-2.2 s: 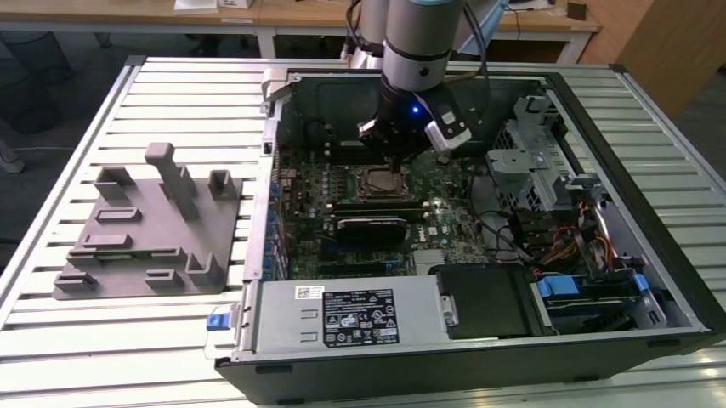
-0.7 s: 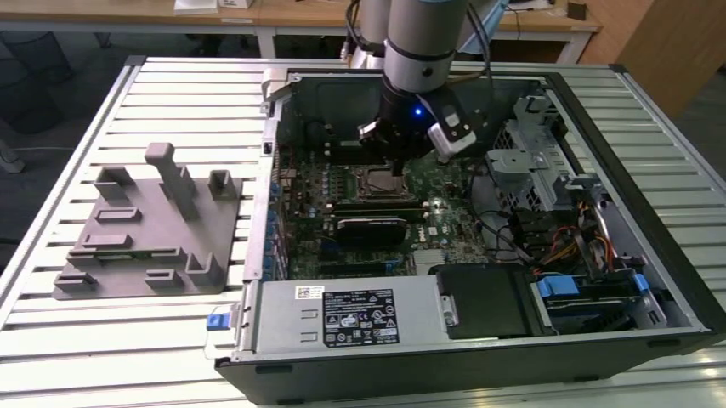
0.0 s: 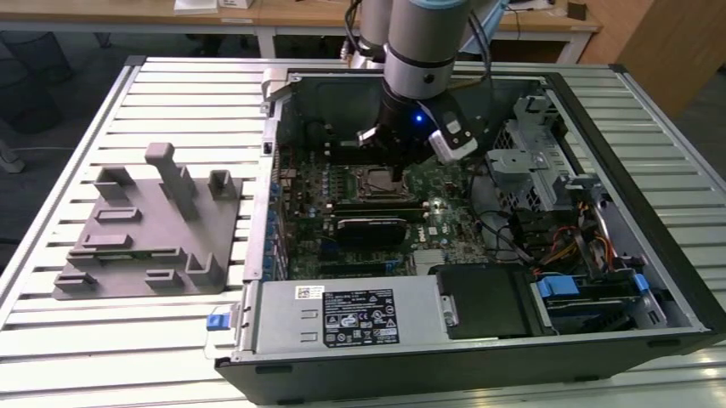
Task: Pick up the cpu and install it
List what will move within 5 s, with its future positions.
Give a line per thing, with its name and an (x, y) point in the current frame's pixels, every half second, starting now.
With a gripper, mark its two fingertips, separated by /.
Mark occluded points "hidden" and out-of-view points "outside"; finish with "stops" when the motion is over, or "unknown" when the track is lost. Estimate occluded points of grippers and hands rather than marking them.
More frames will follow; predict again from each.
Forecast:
gripper: (393, 182)/(393, 182) (392, 184)/(391, 184) (392, 188)/(392, 188) (390, 191)/(390, 191) (382, 192)/(381, 192) (377, 194)/(377, 194) (377, 196)/(376, 196) (374, 195)/(373, 195) (372, 198)/(372, 198) stops

